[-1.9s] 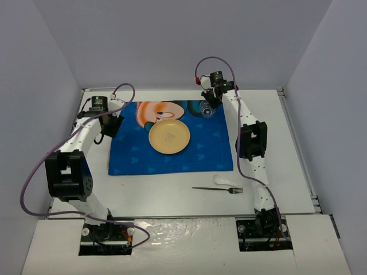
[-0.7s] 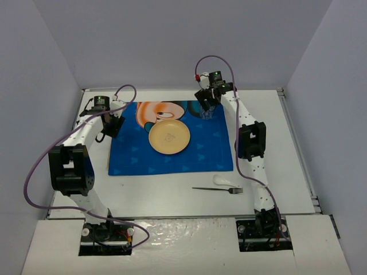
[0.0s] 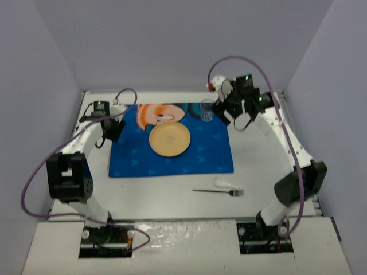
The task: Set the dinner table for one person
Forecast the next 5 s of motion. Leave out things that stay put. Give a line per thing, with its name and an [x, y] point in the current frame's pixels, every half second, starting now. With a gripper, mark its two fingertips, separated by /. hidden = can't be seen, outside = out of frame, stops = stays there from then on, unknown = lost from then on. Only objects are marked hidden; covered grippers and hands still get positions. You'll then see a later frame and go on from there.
white soup spoon: [225, 182] [225, 182] [225, 182] [225, 182] [225, 181] [221, 179] [207, 158] [195, 133] [190, 125] [204, 125] [203, 135]
robot's left gripper: [106, 133]/[114, 137] [108, 137]/[116, 141] [109, 139]/[117, 143] [109, 141]/[117, 145] [109, 141]/[117, 145] [109, 141]/[117, 145] [109, 141]/[117, 145] [108, 140]/[116, 144] [106, 140]/[114, 144] [110, 140]/[118, 144] [110, 139]/[118, 143]
robot's right gripper: [219, 114]/[231, 100] [230, 171]/[236, 158] [226, 187]/[230, 175] [223, 185]/[226, 175] [221, 184]/[223, 177] [220, 180]/[220, 180] [205, 151]/[205, 151] [194, 136]/[194, 136] [192, 127]/[192, 127] [203, 128]/[203, 128] [204, 138]/[204, 138]

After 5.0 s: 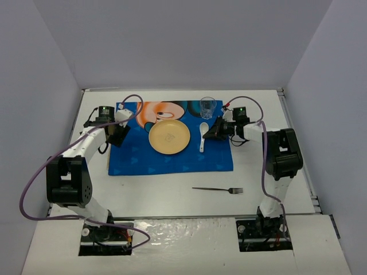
robot's left gripper: [110, 139]/[118, 143] [110, 139]/[118, 143] [110, 139]/[118, 143] [110, 139]/[118, 143] [110, 139]/[117, 144] [110, 141]/[118, 146] [110, 142]/[118, 146] [115, 133]/[123, 139] [184, 146]/[185, 158] [204, 178]/[204, 187] [215, 185]/[214, 193]
robot's right gripper: [204, 138]/[204, 138] [203, 137]/[203, 137] [202, 138]/[202, 138] [202, 137]/[202, 137] [202, 138]/[202, 138] [200, 133]/[203, 138] [204, 132]/[209, 137] [217, 114]/[225, 112] [245, 108]/[259, 103] [268, 109]/[285, 106] [269, 113]/[285, 111]

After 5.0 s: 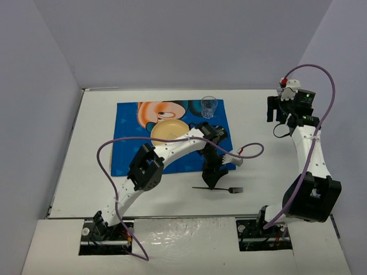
robot's left gripper: [215, 185]/[213, 193] [219, 186]/[217, 194] [223, 188]/[219, 196] [215, 196]/[212, 200] [215, 198]/[213, 201] [213, 201]/[213, 204] [214, 199]/[215, 203] [225, 180]/[225, 180] [230, 168]/[230, 168] [219, 174]/[219, 174] [218, 156]/[218, 156]
robot's right gripper: [269, 113]/[285, 111] [271, 113]/[288, 111] [272, 117]/[288, 115] [272, 116]/[288, 115] [271, 118]/[287, 116] [272, 118]/[289, 117] [273, 118]/[290, 117] [275, 117]/[292, 116] [275, 116]/[293, 115] [277, 112]/[295, 112] [283, 102]/[302, 102]

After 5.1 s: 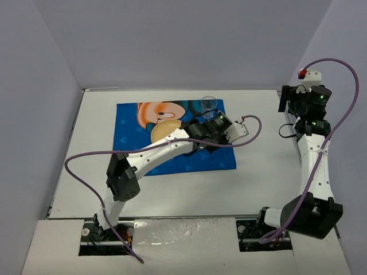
black fork: hidden hidden hidden [132, 137] [137, 138] [143, 139] stops
robot's left gripper: [216, 148]/[216, 148] [165, 107]/[165, 107] [135, 118]/[135, 118] [131, 138]/[131, 138] [142, 141]/[142, 141] [145, 141]/[145, 141] [146, 139]/[146, 139] [140, 139]/[149, 139] [138, 137]/[141, 137] [130, 130]/[130, 130] [128, 140]/[128, 140]
robot's right gripper: [284, 100]/[303, 100] [259, 111]/[270, 110] [246, 117]/[258, 115] [247, 117]/[259, 115] [250, 118]/[262, 116] [250, 119]/[262, 117] [250, 119]/[263, 117] [251, 119]/[263, 118] [249, 120]/[262, 118] [234, 132]/[236, 131] [229, 139]/[229, 139]

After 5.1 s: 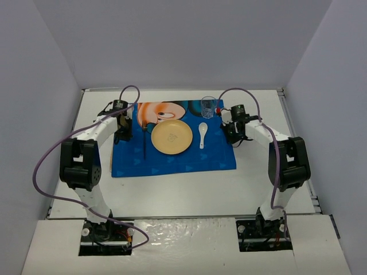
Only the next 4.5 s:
robot's left gripper: [128, 141]/[128, 141] [130, 147]/[130, 147] [129, 146]/[129, 146] [128, 140]/[129, 140] [119, 125]/[121, 125] [120, 138]/[121, 138] [120, 139]/[121, 140] [118, 140]/[119, 140] [117, 138]/[118, 138] [85, 94]/[97, 95]
robot's right gripper: [228, 142]/[228, 142] [226, 148]/[226, 148] [209, 161]/[209, 161] [212, 158]/[213, 157] [228, 126]/[232, 122] [219, 149]/[221, 147] [218, 152]/[220, 149] [220, 151]/[223, 148] [220, 146]/[225, 140] [236, 87]/[259, 78]

